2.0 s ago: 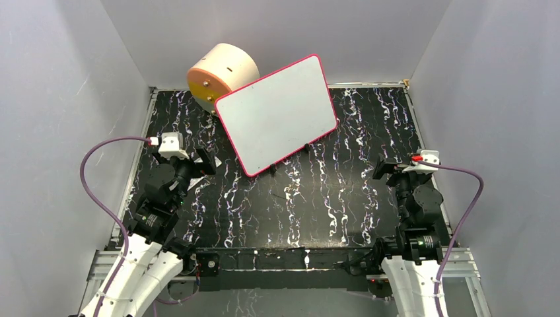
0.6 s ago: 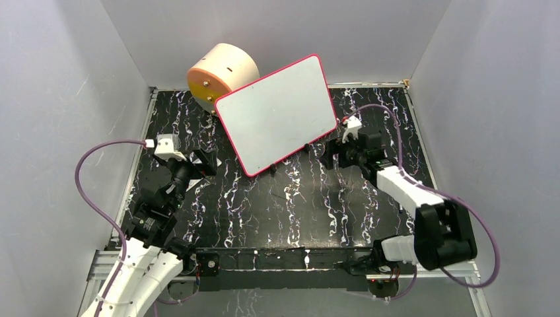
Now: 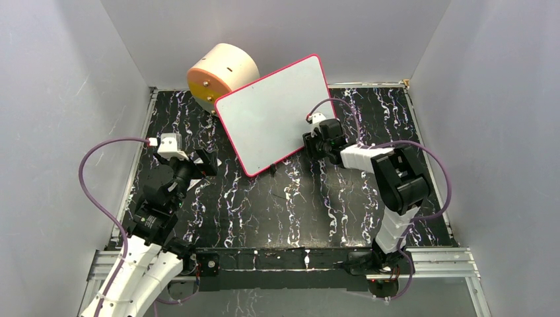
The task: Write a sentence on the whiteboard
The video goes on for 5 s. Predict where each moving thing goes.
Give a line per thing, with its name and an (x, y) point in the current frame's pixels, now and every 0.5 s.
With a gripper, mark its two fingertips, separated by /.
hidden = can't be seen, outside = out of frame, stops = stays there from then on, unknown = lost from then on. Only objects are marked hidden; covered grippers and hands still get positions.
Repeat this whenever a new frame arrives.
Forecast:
red-framed whiteboard: (277, 115) (277, 115) (279, 124) (282, 136) (283, 145) stops
robot's right gripper: (305, 152)/(313, 148) (304, 149)/(307, 148) (303, 159)/(305, 158) (305, 178)/(308, 176) (310, 184)/(312, 183) (310, 184)/(318, 181) (312, 183)/(325, 178) (317, 171)/(340, 166) (364, 164)/(389, 169) (392, 171)/(413, 185) (388, 177)/(407, 191)

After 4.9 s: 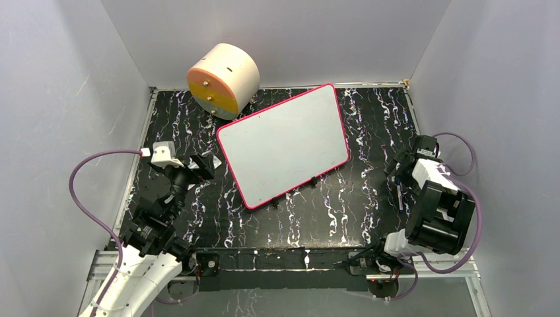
white marker: (400, 195) (397, 196) (385, 194) (380, 187) (377, 182) (377, 181) (365, 173) (341, 160) (308, 161) (284, 167) (280, 167)
blue marker cap: (398, 180) hidden hidden hidden hidden hidden hidden (337, 144) (299, 147) (272, 154) (268, 155)
robot's left gripper: (184, 154)/(211, 150) (184, 154)/(210, 150) (184, 154)/(210, 150) (183, 154)/(210, 150) (183, 154)/(210, 150) (184, 154)/(210, 151) (197, 150)/(222, 150) (221, 144)/(242, 143) (245, 152)/(261, 146) (259, 149)/(268, 144) (266, 151)/(271, 148)
robot's right gripper: (389, 175)/(409, 189) (386, 178)/(402, 189) (379, 182)/(388, 187) (381, 182)/(383, 183) (374, 179)/(380, 181) (375, 185)/(377, 186) (371, 175)/(372, 176) (343, 163)/(344, 162) (312, 164)/(313, 163) (284, 169)/(285, 168) (279, 168)/(279, 167)

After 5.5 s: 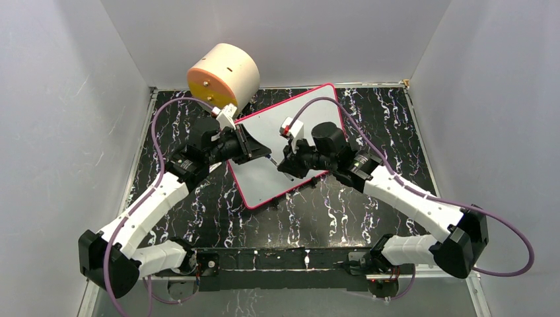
white marker: (279, 166) (284, 162) (287, 157) (288, 154) (289, 153) (290, 153) (291, 153) (291, 155) (294, 161) (294, 163) (297, 164)
blue marker cap: (267, 156) (267, 152) (267, 149) (268, 146) (269, 145) (270, 146) (270, 146) (271, 147) (275, 153) (260, 142) hidden
robot's left gripper: (269, 151)/(271, 150) (269, 147)/(270, 146) (269, 145)/(270, 144) (271, 141)/(271, 139) (271, 140)/(271, 139) (272, 141)/(272, 140) (273, 141)/(273, 140) (273, 140)/(273, 139) (276, 146)/(276, 145) (259, 135)/(260, 134) (223, 111)/(225, 110)
robot's right gripper: (278, 167)/(278, 166) (278, 166)/(284, 157) (291, 156)/(297, 150) (289, 156)/(292, 151) (289, 154)/(290, 151) (288, 154)/(290, 151) (288, 153)/(289, 152) (289, 153)/(289, 152) (293, 160)/(294, 159) (299, 163)/(299, 163) (302, 164)/(302, 163)

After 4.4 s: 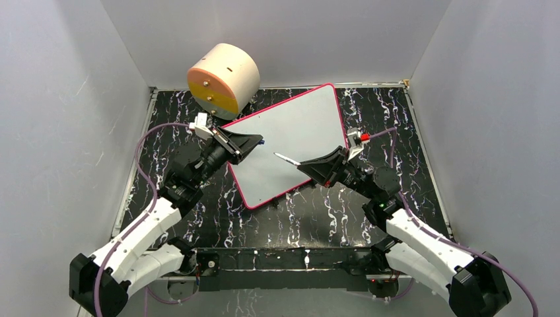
white marker: (293, 163) (297, 164) (302, 162) (306, 161) (307, 162) (308, 160) (309, 158) (310, 157) (312, 157) (311, 155) (301, 155)
blue marker cap: (260, 142) hidden hidden hidden hidden hidden hidden (218, 178) stops
robot's left gripper: (261, 136)/(261, 135) (229, 112)/(231, 111) (196, 125)/(199, 124) (203, 154)/(205, 153) (212, 174)/(214, 173) (211, 179)/(217, 177) (199, 169)/(217, 161) (186, 137)/(205, 128) (203, 122)/(218, 119) (224, 125)/(230, 126) (232, 131)/(232, 131)
robot's right gripper: (299, 163)/(299, 163) (301, 165)/(302, 164) (305, 163)/(306, 162) (309, 162)/(310, 161) (310, 163)/(311, 162) (309, 161)/(310, 160) (310, 159)/(312, 158) (312, 157)/(313, 156) (315, 155)/(316, 154) (313, 155)/(314, 154) (304, 156)/(306, 155)

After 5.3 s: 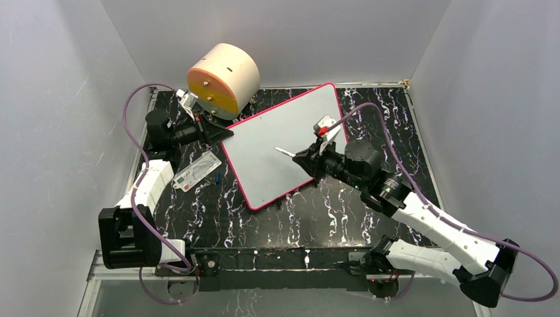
white marker: (293, 156) (280, 159) (280, 157) (265, 159) (251, 160) hidden hidden hidden hidden hidden hidden
robot's right gripper: (294, 156)/(295, 154) (279, 159)/(281, 157) (279, 157)/(280, 155) (274, 158)/(275, 156) (259, 157)/(261, 155) (252, 156)/(253, 155) (247, 153)/(249, 152) (245, 153)/(246, 152) (244, 153)/(245, 152) (246, 156)/(248, 154) (250, 162)/(251, 160)

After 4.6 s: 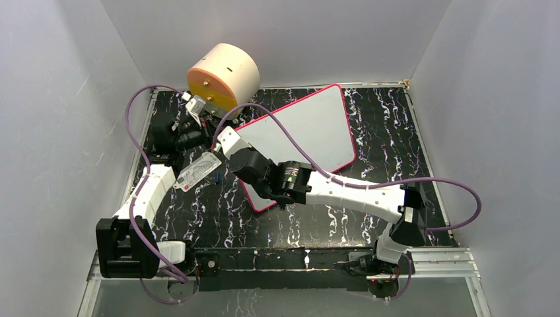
robot's right gripper: (247, 157)/(248, 156) (250, 163)/(252, 162) (252, 168)/(254, 167) (252, 161)/(254, 159) (253, 155)/(255, 154) (254, 152)/(255, 151) (253, 154)/(255, 152) (252, 159)/(254, 157) stops

